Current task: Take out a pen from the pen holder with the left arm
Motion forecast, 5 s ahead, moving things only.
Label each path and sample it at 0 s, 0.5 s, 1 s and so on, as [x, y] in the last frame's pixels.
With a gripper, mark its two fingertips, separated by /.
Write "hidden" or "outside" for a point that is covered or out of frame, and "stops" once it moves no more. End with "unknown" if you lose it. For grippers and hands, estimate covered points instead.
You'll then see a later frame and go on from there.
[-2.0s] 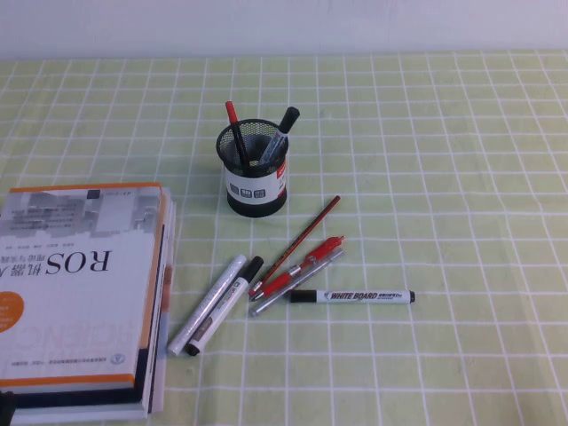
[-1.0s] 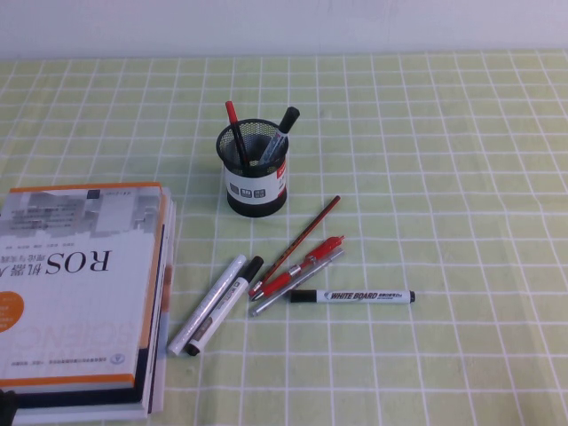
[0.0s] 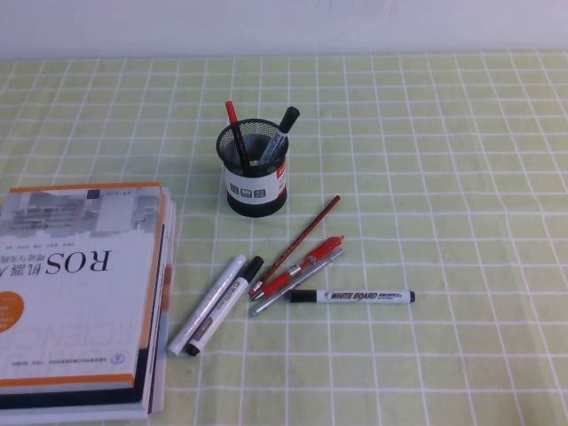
black pen with red cap: [242, 152] [242, 152] [242, 152] [242, 152] [242, 152] [242, 152] [242, 152] [242, 152] [242, 152] [242, 152] [233, 138]
robot's left gripper: outside [14, 268]/[14, 268] [71, 205]/[71, 205] [130, 175]/[130, 175] [180, 139]/[180, 139] [188, 115]/[214, 115] [208, 97]/[237, 89] [221, 98]/[248, 90] [234, 99]/[262, 94] [237, 107]/[261, 103] [248, 110]/[251, 109]

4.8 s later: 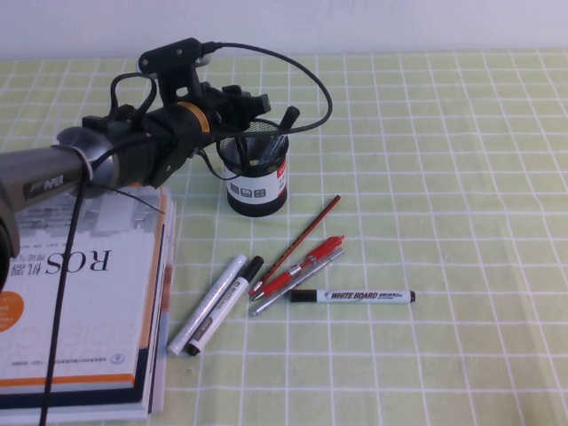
black pen with red cap: [242, 152] [219, 117] [195, 82] [191, 112] [189, 217] [230, 262] [254, 274] [271, 282] [282, 289] [282, 296] [284, 295]
robot's left gripper: [242, 111]/[257, 108] [249, 103]/[251, 102] [208, 24]/[211, 24] [215, 28]/[217, 28] [245, 186]/[247, 187] [290, 247]/[292, 248] [325, 249]/[327, 250] [328, 271]/[329, 272] [326, 264]/[327, 265] [320, 259]/[334, 272] [325, 213]/[340, 226]

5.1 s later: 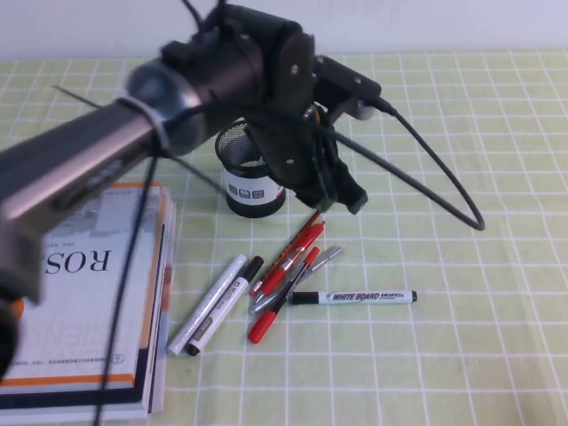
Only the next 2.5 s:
robot's left gripper: [325, 205]/[335, 214] [246, 212]/[246, 212] [140, 272]/[141, 272] [114, 285]/[114, 285] outside outside

